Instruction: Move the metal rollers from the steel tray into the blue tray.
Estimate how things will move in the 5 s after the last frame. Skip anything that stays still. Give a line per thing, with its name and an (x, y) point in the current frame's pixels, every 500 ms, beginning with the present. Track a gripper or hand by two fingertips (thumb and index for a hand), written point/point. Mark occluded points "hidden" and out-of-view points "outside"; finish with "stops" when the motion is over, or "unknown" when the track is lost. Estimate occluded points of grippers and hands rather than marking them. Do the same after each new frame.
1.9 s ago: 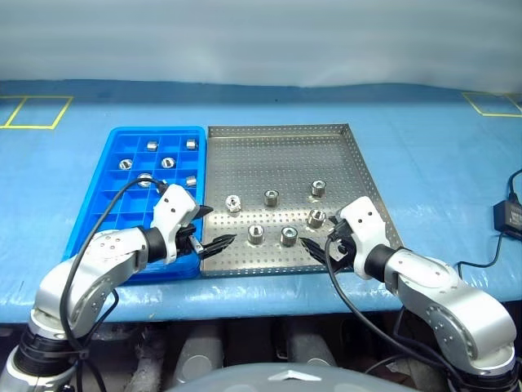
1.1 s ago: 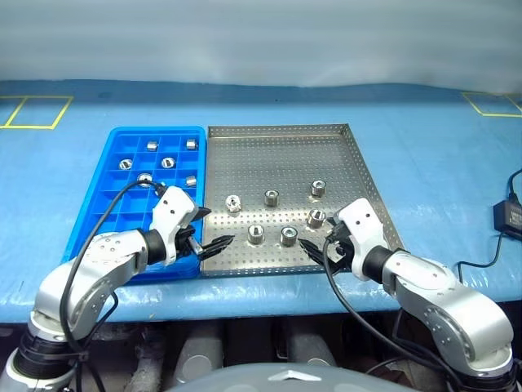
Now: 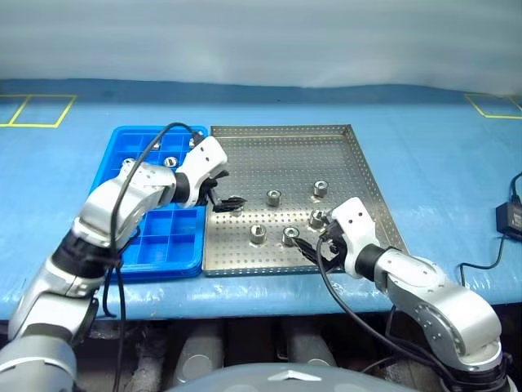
metal roller: (236, 205) (233, 204) (242, 206) (248, 207) (252, 207) (251, 205) (246, 183) (161, 172) hidden hidden (113, 204)
metal roller: (258, 234) (257, 234) (256, 233) (257, 233) (261, 233) (259, 233) (257, 236) (261, 237) (268, 238) (271, 238) (262, 237)
metal roller: (274, 198) (272, 198) (271, 197) (272, 197) (277, 198) (274, 197) (270, 197) (276, 197) hidden (287, 198) (276, 197)
metal roller: (321, 189) (319, 189) (316, 187) (318, 187) (323, 188) (321, 187) (316, 186) (323, 187) (333, 191) (335, 191) (323, 187)
metal roller: (317, 219) (316, 219) (315, 216) (316, 216) (321, 217) (318, 216) (315, 216) hidden (332, 221) (333, 221) (320, 217)
left gripper: (229, 173)/(247, 200) (229, 188)/(240, 215) (231, 198)/(237, 209) (219, 205)/(222, 212) (242, 179)/(254, 203) (248, 196)/(260, 220) (245, 176)/(253, 191) (153, 167)/(170, 171) (121, 181)/(140, 181) (141, 149)/(182, 154) (237, 193)/(256, 218)
right gripper: (293, 238)/(322, 217) (294, 238)/(324, 219) (294, 237)/(324, 219) (290, 235)/(320, 216) (284, 236)/(312, 216) (288, 237)/(318, 219) (287, 235)/(318, 217) (259, 230)/(285, 205) (232, 238)/(255, 207) (245, 235)/(268, 207) (280, 240)/(310, 219)

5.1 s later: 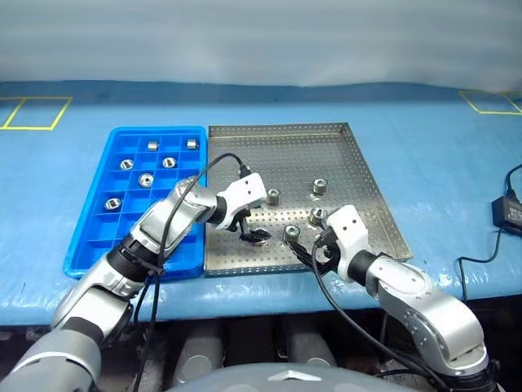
metal roller: (113, 204) (107, 208) (107, 207) hidden hidden hidden (101, 213) (100, 213) (102, 212) (114, 206) (132, 196)
metal roller: (259, 237) (258, 238) (237, 175) hidden hidden hidden (126, 234) (126, 234) (127, 233) (137, 227) (153, 218)
metal roller: (291, 234) (288, 234) (290, 234) hidden hidden hidden (283, 231) (284, 231) (274, 207) hidden hidden
metal roller: (273, 197) (271, 196) (271, 197) hidden (288, 198) hidden hidden (263, 195) (265, 196) (275, 197) (289, 199)
metal roller: (320, 186) (316, 186) (316, 185) (333, 190) (335, 192) (325, 189) (312, 185) (309, 184) (310, 184) (321, 187) (338, 192)
metal roller: (317, 216) (315, 216) hidden (330, 220) (332, 221) (322, 218) (311, 214) (308, 213) (310, 214) (319, 217) (334, 222)
left gripper: (260, 206)/(272, 236) (259, 226)/(267, 248) (231, 168)/(250, 179) (147, 189)/(166, 188) (142, 208)/(162, 209) (192, 206)/(218, 219) (266, 205)/(287, 230) (282, 217)/(300, 241) (270, 198)/(290, 211) (202, 179)/(224, 183) (140, 212)/(161, 212)
right gripper: (288, 242)/(320, 222) (288, 241)/(319, 222) (267, 229)/(295, 207) (218, 235)/(239, 201) (214, 242)/(234, 206) (251, 239)/(276, 212) (293, 234)/(325, 216) (300, 229)/(334, 214) (288, 223)/(320, 205) (256, 227)/(283, 202) (228, 245)/(248, 212)

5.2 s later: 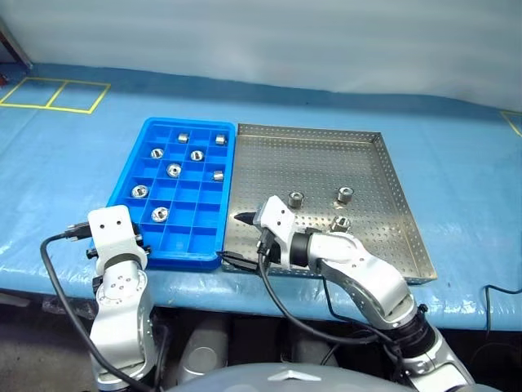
metal roller: (139, 192) (131, 196) (121, 201) (120, 202) (129, 198) (154, 188) (179, 177) (173, 178) (133, 195) (116, 203) (119, 202)
metal roller: (160, 215) (152, 219) (144, 223) (142, 224) (151, 220) (172, 211) (194, 202) (200, 199) (137, 225) stops
metal roller: hidden hidden (109, 247) (107, 248) (116, 243) (137, 229) (159, 216) (154, 218) (118, 240) (103, 250) (106, 249)
metal roller: (295, 200) (290, 198) (282, 197) (275, 195) (262, 188) (245, 186) (228, 185) (219, 185) (183, 195) (169, 200) (171, 198)
metal roller: (344, 194) (337, 192) (329, 189) (327, 188) (336, 192) (361, 204) (386, 216) (393, 220) (324, 188) (303, 179) (269, 165)
metal roller: (340, 225) hidden hidden (327, 218) hidden hidden (378, 249) (381, 251) (321, 218) hidden hidden
left gripper: (115, 225)/(135, 224) (158, 210)/(203, 212) (234, 202)/(267, 221) (223, 202)/(260, 218) (188, 192)/(232, 199) (159, 201)/(203, 201) (130, 209)/(175, 203) (158, 198)/(204, 199) (222, 201)/(259, 220) (233, 204)/(268, 225) (213, 199)/(253, 213)
right gripper: (216, 252)/(234, 216) (247, 217)/(272, 194) (269, 190)/(293, 179) (266, 192)/(281, 183) (252, 186)/(267, 178) (235, 185)/(251, 176) (218, 183)/(235, 175) (249, 168)/(281, 159) (302, 169)/(332, 166) (292, 171)/(316, 167) (260, 162)/(278, 154)

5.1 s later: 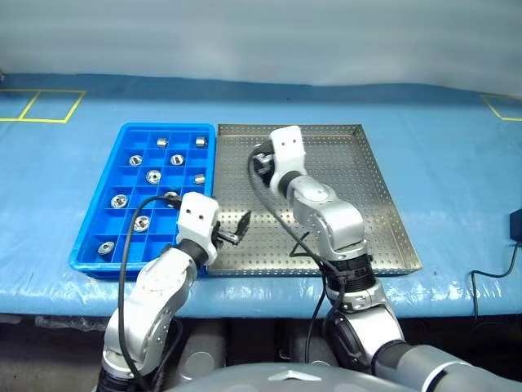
metal roller: (119, 202) (138, 192) (159, 183) (143, 191) (117, 203) (114, 204) (120, 201) (144, 189) (187, 174) (199, 170) (192, 172)
metal roller: (141, 224) (157, 215) (176, 207) (162, 214) (139, 225) (136, 226) (142, 223) (162, 213) (200, 199) (212, 196) (205, 197)
metal roller: (106, 248) (124, 235) (142, 224) (127, 234) (104, 249) (101, 252) (107, 248) (128, 233) (167, 212) (178, 206) (171, 209)
metal roller: (171, 198) (188, 192) (206, 187) (191, 191) (169, 198) (166, 198) (172, 196) (192, 190) (231, 183) (242, 180) (238, 185)
metal roller: (263, 162) (218, 195) (221, 210) (206, 218) (185, 225) (182, 225) hidden (210, 216) hidden hidden (243, 209)
metal roller: hidden (341, 229) (355, 236) (342, 230) (323, 220) (317, 215) (291, 187) (234, 187) (214, 215) (218, 225) (215, 229)
left gripper: (209, 198)/(250, 211) (166, 219)/(211, 222) (163, 223)/(209, 225) (192, 215)/(233, 224) (228, 205)/(262, 224) (244, 222)/(273, 248) (218, 213)/(253, 231) (164, 221)/(206, 227) (149, 234)/(194, 236) (163, 220)/(206, 228) (180, 209)/(221, 221)
right gripper: (254, 160)/(270, 152) (209, 195)/(224, 185) (203, 210)/(226, 194) (242, 211)/(270, 199) (290, 209)/(322, 204) (301, 210)/(325, 204) (273, 182)/(294, 174) (211, 184)/(231, 172) (192, 214)/(210, 201) (203, 218)/(226, 201) (220, 222)/(246, 199)
human hand: outside outside outside outside outside outside outside (517, 256)/(513, 246) (328, 194)/(324, 186) (262, 179)/(256, 171) (244, 188)/(234, 178)

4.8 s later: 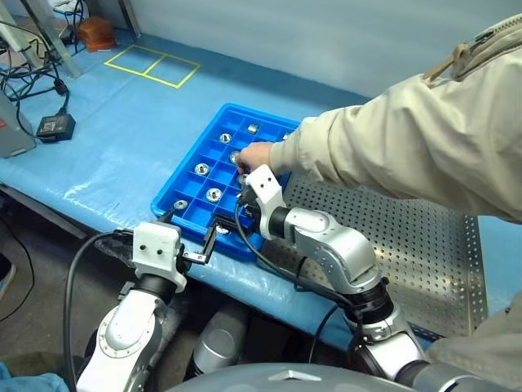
metal roller: (201, 169) (177, 176) (159, 181) (147, 187) (138, 190) (138, 190) (138, 190) (131, 194) (131, 194) (143, 189) (179, 175)
metal roller: (214, 195) (192, 200) (176, 205) (166, 210) (157, 214) (157, 214) (157, 214) (151, 217) (151, 217) (161, 212) (194, 199)
metal roller: (180, 205) (158, 215) (142, 223) (130, 229) (122, 234) (122, 234) (122, 234) (117, 238) (116, 239) (126, 232) (160, 213)
metal roller: (243, 179) (232, 194) (355, 172) hidden hidden hidden (299, 205) (289, 204) (278, 199) (239, 171) (216, 179)
metal roller: (250, 210) (232, 207) (373, 164) hidden hidden (515, 314) (346, 220) (341, 218) (341, 218) (352, 222) (380, 238)
metal roller: (223, 228) (204, 229) (190, 234) hidden hidden hidden hidden hidden (166, 246) hidden (204, 228)
left gripper: (175, 209)/(216, 220) (188, 208)/(228, 223) (190, 211)/(228, 225) (193, 209)/(230, 223) (193, 203)/(229, 216) (194, 207)/(231, 220) (197, 208)/(234, 222) (202, 206)/(240, 220) (203, 208)/(240, 221) (187, 215)/(225, 224) (169, 221)/(211, 226)
right gripper: (213, 216)/(239, 196) (231, 229)/(255, 204) (229, 232)/(251, 206) (231, 236)/(254, 210) (239, 234)/(264, 212) (237, 238)/(261, 215) (237, 238)/(261, 215) (273, 198)/(298, 185) (269, 201)/(283, 190) (233, 179)/(248, 165) (208, 186)/(224, 173)
human hand: (249, 180)/(240, 171) (237, 202)/(224, 189) (361, 158)/(356, 158) outside (311, 207)/(297, 184) (476, 312)/(499, 301) (363, 234)/(359, 197) (492, 354)/(486, 345) (475, 373)/(469, 362) (488, 381)/(465, 367) outside

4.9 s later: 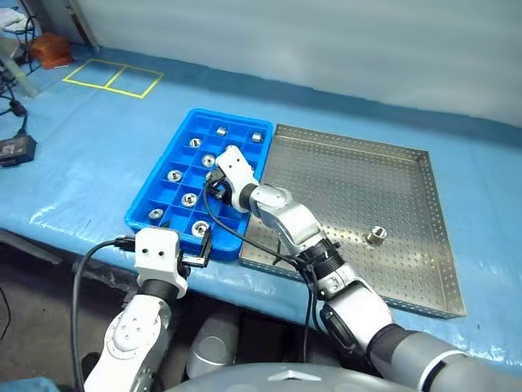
metal roller: (175, 176) (188, 172) (186, 172) (174, 177) (149, 188) (125, 198) (116, 202) (118, 201) (126, 196) (128, 194) (134, 192)
metal roller: (189, 200) (202, 196) (200, 197) (189, 201) (167, 211) (146, 221) (138, 224) (139, 223) (146, 218) (148, 217) (153, 216)
metal roller: (156, 215) (169, 209) (166, 209) (155, 216) (133, 230) (111, 244) (102, 249) (104, 247) (112, 241) (114, 239) (118, 237)
metal roller: (212, 177) (227, 183) (228, 181) (218, 183) (197, 189) (176, 194) (169, 196) (171, 196) (179, 193) (180, 192) (186, 191)
metal roller: (376, 235) (390, 245) (390, 244) (373, 234) (334, 212) (295, 189) (259, 181) (259, 184) (266, 184) (270, 183) (233, 171)
metal roller: (201, 229) (212, 226) (210, 226) (201, 231) (182, 239) (164, 248) (157, 251) (159, 250) (165, 246) (166, 245) hidden
left gripper: (168, 221)/(210, 227) (176, 217)/(217, 224) (187, 211)/(227, 222) (201, 207)/(238, 222) (212, 204)/(249, 220) (224, 201)/(259, 219) (227, 201)/(261, 219) (222, 203)/(256, 219) (212, 205)/(249, 219) (208, 205)/(246, 219) (180, 208)/(220, 213)
right gripper: (205, 185)/(221, 171) (216, 188)/(233, 175) (226, 180)/(246, 166) (246, 173)/(271, 161) (272, 188)/(299, 179) (297, 203)/(327, 197) (298, 201)/(329, 196) (277, 182)/(306, 174) (251, 178)/(279, 168) (258, 181)/(276, 172) (225, 172)/(240, 162)
human hand: outside outside outside outside outside (268, 182)/(270, 171) (254, 189)/(253, 180) outside outside outside outside

